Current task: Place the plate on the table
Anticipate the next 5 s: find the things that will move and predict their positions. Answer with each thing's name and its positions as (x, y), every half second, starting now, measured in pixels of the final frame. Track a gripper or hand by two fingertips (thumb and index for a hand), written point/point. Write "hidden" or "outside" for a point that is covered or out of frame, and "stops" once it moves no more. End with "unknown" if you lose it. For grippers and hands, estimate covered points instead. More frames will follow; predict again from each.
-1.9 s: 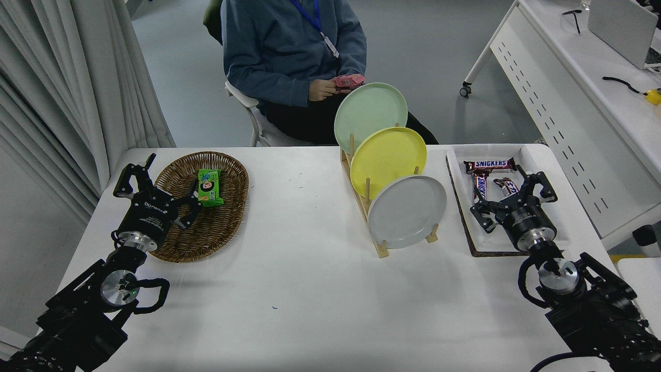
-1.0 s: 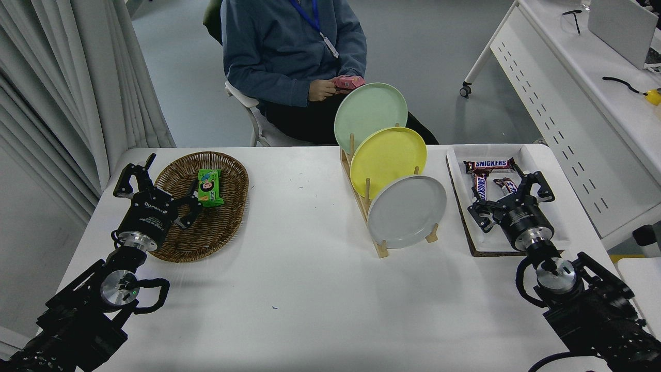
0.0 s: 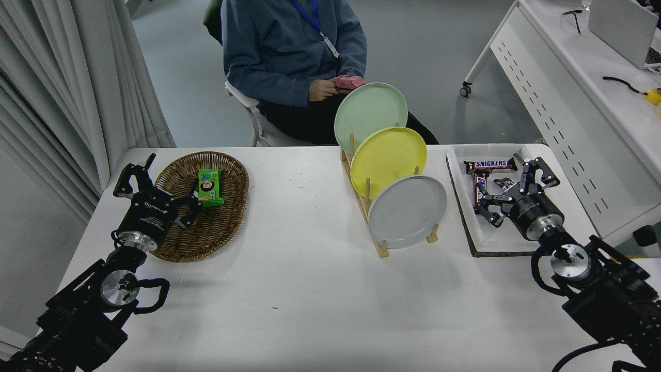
robot's right gripper: (518, 156)/(484, 182) (529, 138)/(504, 174) (542, 133)/(530, 174) (525, 168)/(528, 211) (509, 148)/(515, 191) (456, 149)/(459, 191) (409, 160)/(411, 202) (412, 152)/(407, 194) (421, 149)/(415, 187) (424, 149)/(418, 183) (425, 149)/(419, 182)

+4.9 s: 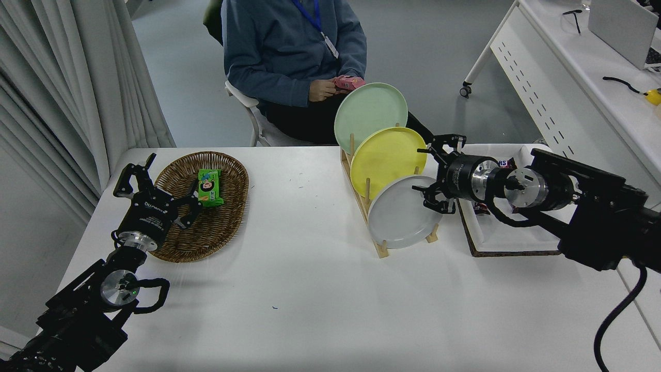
grey plate: (407, 211) (407, 211) (407, 211) (407, 211) (407, 211) (407, 211) (407, 211) (407, 211) (407, 209) (410, 199) (416, 168)
robot's right gripper: (424, 149)/(418, 182) (426, 148)/(420, 179) (425, 154)/(420, 188) (424, 161)/(421, 184) (423, 162)/(421, 183) (422, 165)/(420, 178) (421, 166)/(419, 177) (419, 168)/(418, 174) (418, 170)/(418, 172) (425, 157)/(425, 157) (432, 122)/(432, 122)

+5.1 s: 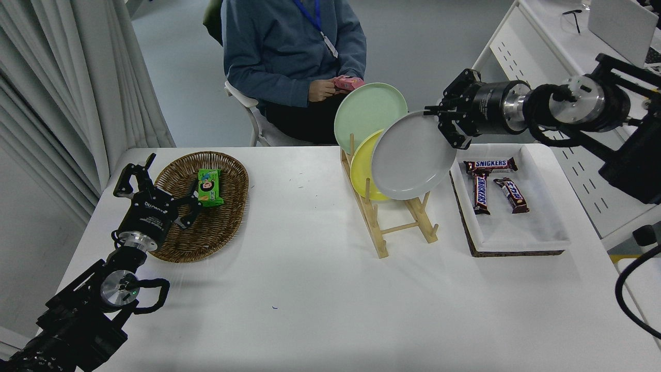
grey plate: (414, 155) (396, 97) (345, 130) (325, 209) (295, 253) (299, 273) (321, 281) (321, 286) (319, 298) (320, 304) (322, 306)
robot's right gripper: (431, 108)/(431, 108) (418, 39)/(418, 39) (376, 80)/(376, 80) (353, 167)/(353, 167) (325, 212)/(325, 212) (335, 239)/(335, 239) (354, 251)/(354, 251) (357, 257)/(357, 257) (354, 269)/(354, 269) (356, 276)/(356, 276) (365, 269)/(350, 284)

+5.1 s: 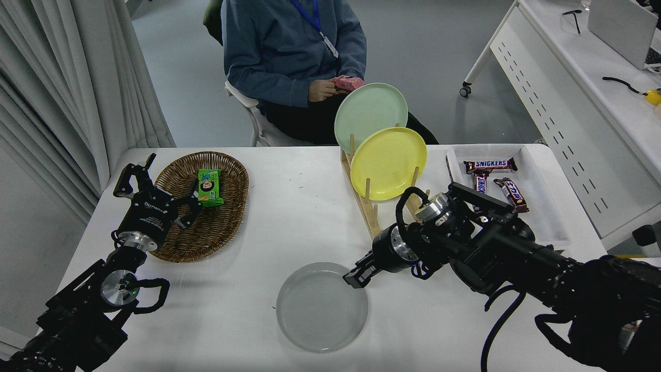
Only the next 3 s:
left hand: (335, 83)/(339, 90) (335, 83)/(339, 90) (336, 83)/(340, 90) (341, 87)/(345, 94) (349, 92)/(351, 100) outside (343, 103)/(344, 112)
right hand: (345, 76)/(341, 88) (345, 76)/(341, 88) (346, 76)/(342, 88) (354, 73)/(348, 89) (357, 83)/(354, 93) outside outside
robot's right gripper: (372, 263)/(347, 288) (340, 226)/(321, 260) (340, 121)/(315, 159) (478, 38)/(441, 76) (564, 120)/(521, 146) (591, 157)/(545, 178) (562, 150)/(518, 169)

